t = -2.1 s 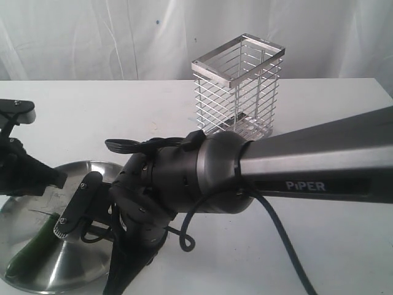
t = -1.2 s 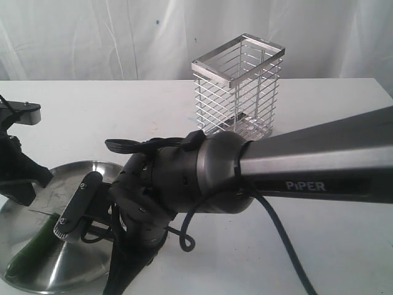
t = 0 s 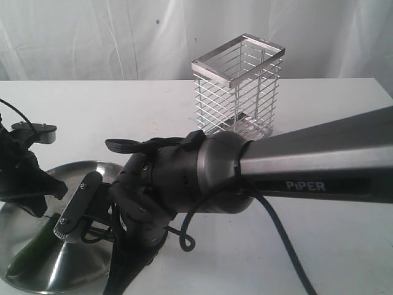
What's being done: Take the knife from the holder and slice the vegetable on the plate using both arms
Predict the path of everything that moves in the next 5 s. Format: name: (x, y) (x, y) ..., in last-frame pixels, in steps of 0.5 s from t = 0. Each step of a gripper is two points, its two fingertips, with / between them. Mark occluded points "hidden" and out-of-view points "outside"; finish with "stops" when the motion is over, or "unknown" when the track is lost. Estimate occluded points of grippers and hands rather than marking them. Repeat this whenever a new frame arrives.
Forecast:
black knife: (93, 228) (95, 229) (96, 230) (97, 232) (100, 237) (98, 238) (91, 235) (82, 228) (78, 227) (79, 232) (80, 233)
green cucumber: (36, 245) (37, 246) (39, 248) (40, 250) (44, 253) (45, 255) (40, 258) stops
robot's left gripper: (45, 213)/(47, 213) (44, 216)/(47, 216) (41, 186)/(44, 186) (44, 205)/(46, 206) (37, 175)/(39, 175) (41, 176)/(43, 176) (48, 176)/(50, 176) stops
robot's right gripper: (136, 255)/(142, 241) (135, 254)/(141, 241) (135, 254)/(141, 241) (135, 254)/(141, 241) (156, 262)/(161, 248) (145, 269)/(150, 255) (131, 257)/(137, 244) (133, 259)/(139, 246) (127, 253)/(133, 240) (127, 259)/(133, 246) (130, 263)/(135, 249)

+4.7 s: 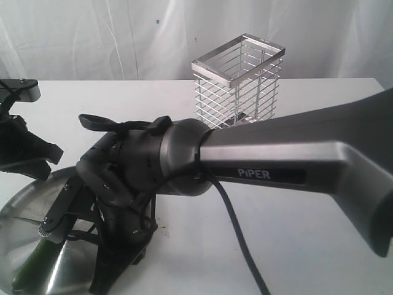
black knife: (79, 233) (81, 234) (83, 235) (87, 239) (89, 241) (89, 239) (90, 235) (86, 235) (84, 237) stops
green cucumber: (37, 259) (37, 259) (38, 260) (38, 262) (38, 264) (38, 265) (38, 265) (38, 265) (38, 266) stops
robot's left gripper: (48, 175)/(51, 175) (48, 175)/(51, 175) (48, 175)/(51, 175) (48, 175)/(51, 175) (45, 196)/(48, 196) (48, 195)/(50, 195) (48, 195)/(50, 195) (48, 194)/(51, 194) (49, 194)/(51, 194) (49, 195)/(51, 195) (43, 223)/(46, 223)
robot's right gripper: (127, 260)/(133, 247) (131, 261)/(136, 247) (134, 250)/(139, 237) (132, 262)/(137, 248) (150, 275)/(155, 261) (138, 259)/(143, 246) (144, 259)/(148, 245) (135, 260)/(140, 246) (137, 264)/(142, 251) stops

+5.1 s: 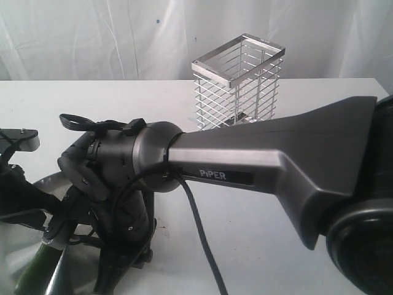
black knife: (84, 240) (86, 242) (88, 243) (96, 243) (101, 247) (107, 252) (110, 253) (111, 253) (111, 253) (113, 249) (114, 246)
green cucumber: (39, 269) (39, 269) (41, 270) (47, 270) (51, 272) (54, 274) (56, 276) (56, 276) (56, 276) (55, 276) (53, 275)
robot's left gripper: (44, 223)/(46, 223) (45, 233)/(48, 233) (48, 234)/(50, 234) (49, 234)/(51, 234) (48, 235)/(51, 235) (48, 237)/(51, 237) (36, 247)/(40, 247) (41, 259)/(63, 263) (44, 274)/(68, 277) (47, 277)/(71, 279) (51, 264)/(72, 266)
robot's right gripper: (137, 267)/(142, 254) (137, 268)/(143, 254) (141, 270)/(146, 256) (149, 270)/(154, 256) (154, 272)/(158, 258) (163, 282)/(167, 268) (165, 277)/(170, 263) (166, 276)/(170, 262) (166, 276)/(170, 262) (168, 273)/(172, 259) (169, 270)/(173, 256)

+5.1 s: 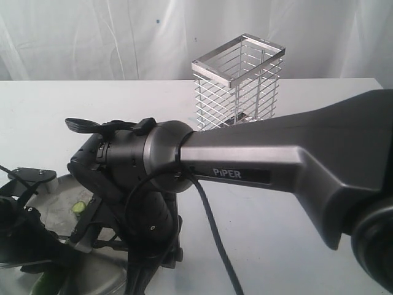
black knife: (115, 245) (118, 253) (115, 258) (107, 256) (100, 255) (95, 254) (91, 254) (87, 254) (84, 253) (83, 251) (82, 248)
green cucumber: (53, 275) (55, 273) (56, 275) (54, 274) (54, 275) (53, 276) (50, 276) (48, 277) (46, 277) (45, 279) (47, 285)
round steel plate: (65, 239) (68, 240) (65, 243) (62, 244) (60, 245) (59, 246) (56, 247) (54, 248) (51, 248) (49, 249) (50, 252)
cucumber slice: (79, 208) (79, 210) (74, 215) hidden hidden hidden hidden hidden hidden (61, 214) hidden
robot's left gripper: (51, 264)/(72, 266) (55, 251)/(76, 251) (57, 251)/(78, 250) (62, 222)/(82, 221) (61, 222)/(82, 222) (62, 223)/(82, 222) (58, 226)/(79, 226) (45, 232)/(67, 233) (49, 236)/(51, 236) (39, 237)/(41, 237) (39, 233)/(41, 233)
robot's right gripper: (169, 270)/(173, 256) (174, 279)/(178, 265) (171, 287)/(175, 273) (167, 286)/(170, 272) (157, 279)/(161, 265) (149, 282)/(153, 268) (144, 277)/(148, 263) (144, 279)/(149, 265) (143, 279)/(147, 265) (142, 280)/(146, 266) (141, 275)/(145, 262)

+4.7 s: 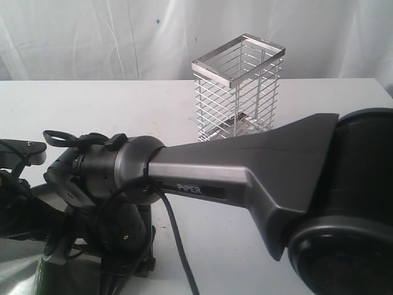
black knife: (83, 250) (81, 246) (77, 248) (70, 260) (79, 250) (89, 259) (90, 263) (97, 254) (100, 241) (85, 233) (66, 239)
green cucumber: (48, 281) (47, 287) (47, 292) stops
cucumber slice: hidden hidden (50, 260) (50, 259) (50, 261) hidden hidden hidden (81, 244) (81, 244) hidden
robot's left gripper: (39, 234)/(42, 234) (39, 232)/(41, 232) (25, 202)/(27, 202) (19, 185)/(21, 185) outside outside outside outside outside outside outside
robot's right gripper: (142, 278)/(146, 265) (140, 274)/(144, 260) (127, 283)/(131, 267) (131, 277)/(134, 261) (147, 253)/(149, 238) (149, 272)/(152, 258) (152, 277)/(155, 262) (170, 267)/(172, 253) (175, 245)/(177, 230) (132, 257)/(137, 243) (121, 267)/(126, 254)

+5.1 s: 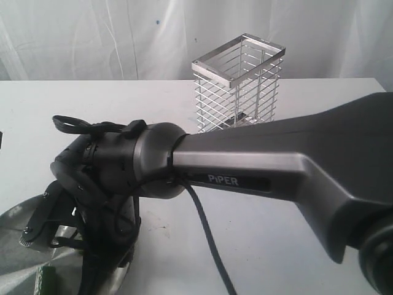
black knife: (64, 242) (64, 259) stops
robot's right gripper: (116, 265)/(122, 249) (111, 260)/(126, 229) (117, 197)/(117, 196) (191, 235)/(191, 235) (199, 228)/(199, 228) (212, 226)/(212, 226) outside outside stops

